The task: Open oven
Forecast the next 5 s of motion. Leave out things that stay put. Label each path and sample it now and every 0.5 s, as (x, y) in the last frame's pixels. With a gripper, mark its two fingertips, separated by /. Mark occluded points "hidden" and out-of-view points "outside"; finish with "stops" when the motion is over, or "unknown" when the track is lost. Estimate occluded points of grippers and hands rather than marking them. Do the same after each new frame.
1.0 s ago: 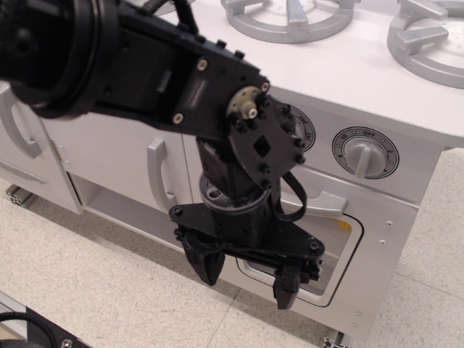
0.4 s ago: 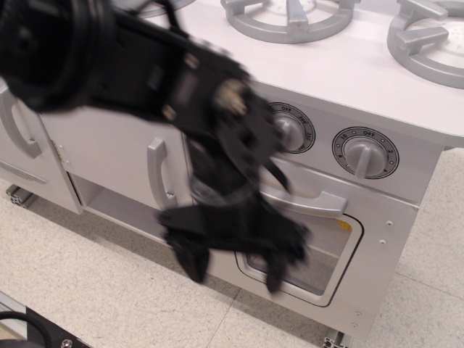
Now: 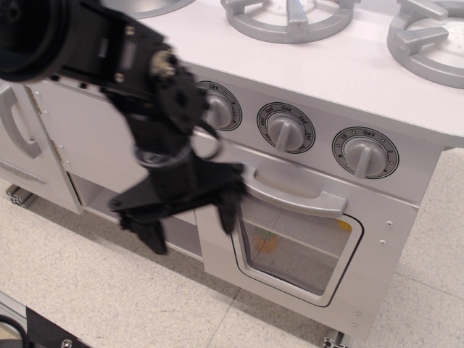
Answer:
white oven door with window: (293, 234) (293, 234) (293, 234) (293, 234) (293, 234) (288, 245) (283, 265) (283, 265) (283, 265) (283, 265) (287, 302)
black robot gripper: (162, 253)/(229, 233) (160, 226)/(214, 196) (191, 209)/(236, 174) (218, 216)/(262, 181) (231, 225)/(271, 186) (218, 235)/(263, 200) (172, 256)/(237, 234) (173, 204)/(239, 198) (181, 178)/(240, 181) (180, 199)/(238, 200) (191, 263)/(255, 265)

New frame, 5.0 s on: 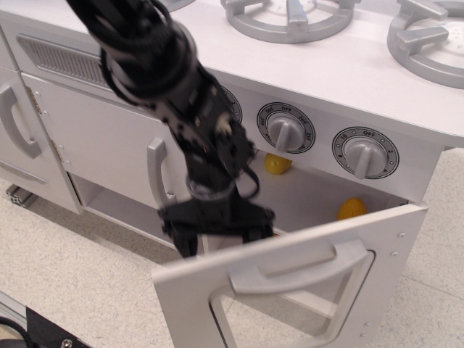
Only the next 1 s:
white oven door with window: (287, 302) (337, 310) (388, 319)
black robot gripper: (191, 263)/(255, 265) (235, 295)/(301, 300) (278, 326)/(347, 334)

